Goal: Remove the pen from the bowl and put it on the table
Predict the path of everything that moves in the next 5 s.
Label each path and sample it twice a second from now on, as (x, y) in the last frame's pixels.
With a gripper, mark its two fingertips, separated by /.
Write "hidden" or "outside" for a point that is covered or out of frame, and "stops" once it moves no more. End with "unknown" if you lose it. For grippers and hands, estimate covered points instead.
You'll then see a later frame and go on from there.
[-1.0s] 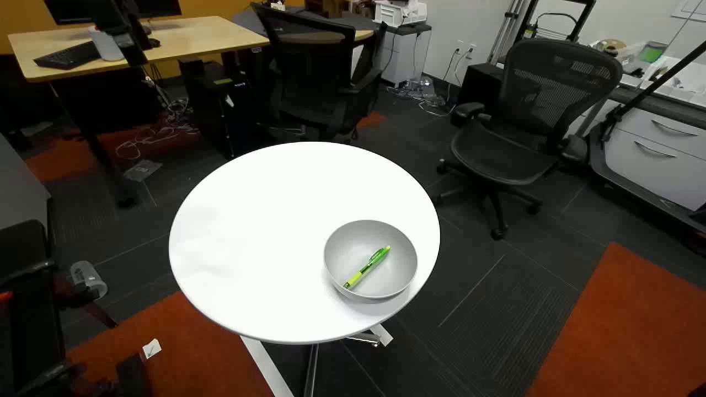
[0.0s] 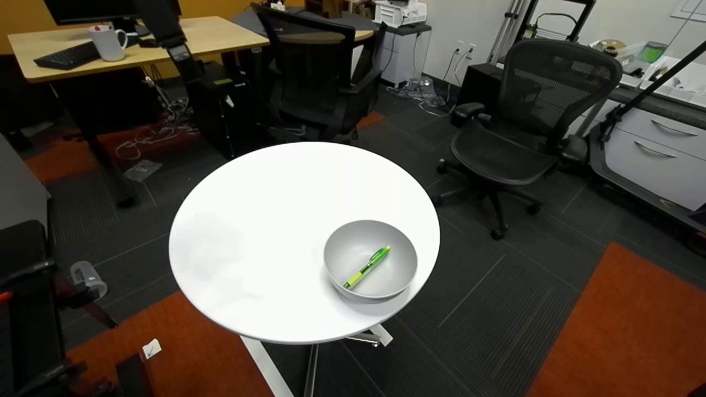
gripper: (198, 76)/(190, 64) (286, 131)/(252, 116) (333, 181)/(288, 164) (342, 200)/(298, 181) (342, 206)/(297, 187) (351, 237)/(311, 218) (377, 256)/(339, 234) (391, 260)/(354, 238) (397, 272)/(362, 250) (394, 275)/(372, 262) (389, 269)/(384, 266)

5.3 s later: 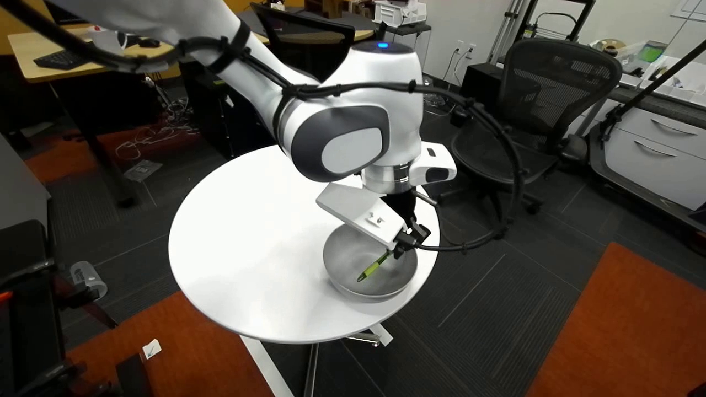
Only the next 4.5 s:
green pen: (382, 259) (374, 207) (286, 177) (222, 174) (206, 189) (206, 209) (225, 227) (231, 232) stops
gripper: (398, 256)/(393, 253) (395, 203)/(389, 200) (314, 170)/(310, 168) (245, 169)/(241, 166) (229, 184)/(226, 182) (225, 206)/(222, 204) (245, 217)/(241, 213) (265, 214)/(250, 199) (269, 184)/(243, 166) (262, 173)/(233, 156)

